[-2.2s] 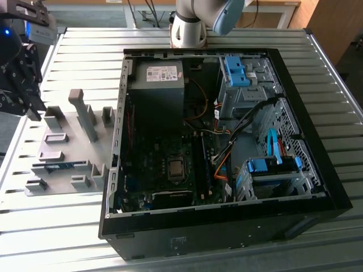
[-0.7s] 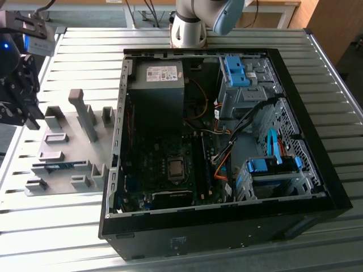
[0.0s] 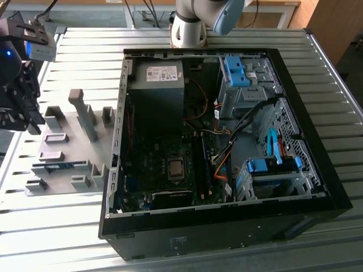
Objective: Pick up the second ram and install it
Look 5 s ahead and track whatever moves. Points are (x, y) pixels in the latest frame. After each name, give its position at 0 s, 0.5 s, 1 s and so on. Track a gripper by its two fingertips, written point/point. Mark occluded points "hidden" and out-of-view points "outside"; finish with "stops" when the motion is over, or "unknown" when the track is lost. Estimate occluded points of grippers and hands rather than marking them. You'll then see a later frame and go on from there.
black robot gripper: (39, 134)/(44, 124) (41, 138)/(46, 127) (43, 142)/(48, 132) (44, 147)/(49, 136) (45, 150)/(50, 139) (46, 152)/(51, 141) (47, 154)/(52, 144) (49, 157)/(54, 147) (51, 160)/(55, 150) stops

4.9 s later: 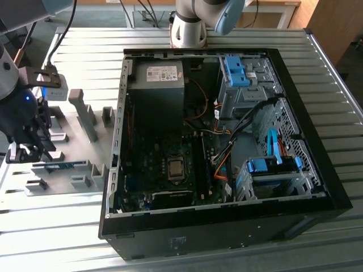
black robot gripper: (51, 160)/(56, 150) (52, 163)/(57, 152) (54, 165)/(58, 153) (55, 167)/(59, 154) (57, 168)/(61, 155) (58, 169)/(62, 157) (59, 170)/(62, 159) (60, 170)/(62, 160) (60, 169)/(62, 162) stops

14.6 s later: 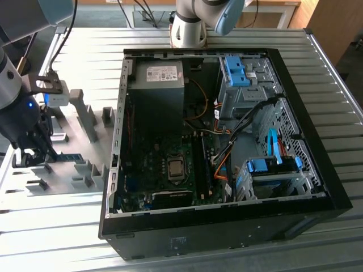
black robot gripper: (55, 160)/(56, 156) (55, 159)/(56, 156) (54, 158)/(55, 155) (54, 158)/(55, 154) (54, 157)/(55, 154) (53, 157)/(54, 153) (53, 157)/(54, 153) (52, 156)/(54, 153) stops

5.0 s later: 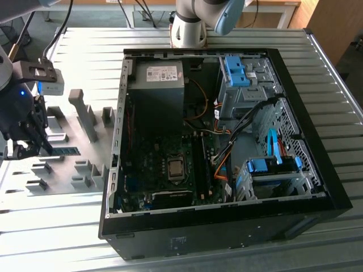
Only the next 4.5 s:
green RAM stick: (51, 152) (51, 151) (51, 151) (50, 151) (50, 151) (50, 150) (48, 148) (47, 146) (45, 143) (43, 139)
black robot gripper: (51, 154)/(52, 150) (51, 153)/(52, 150) (51, 153)/(52, 149) (50, 152)/(52, 149) (50, 152)/(51, 149) (49, 151)/(50, 148) (48, 149)/(49, 146) (46, 147)/(47, 144) (44, 144)/(45, 141) (42, 141)/(43, 138)

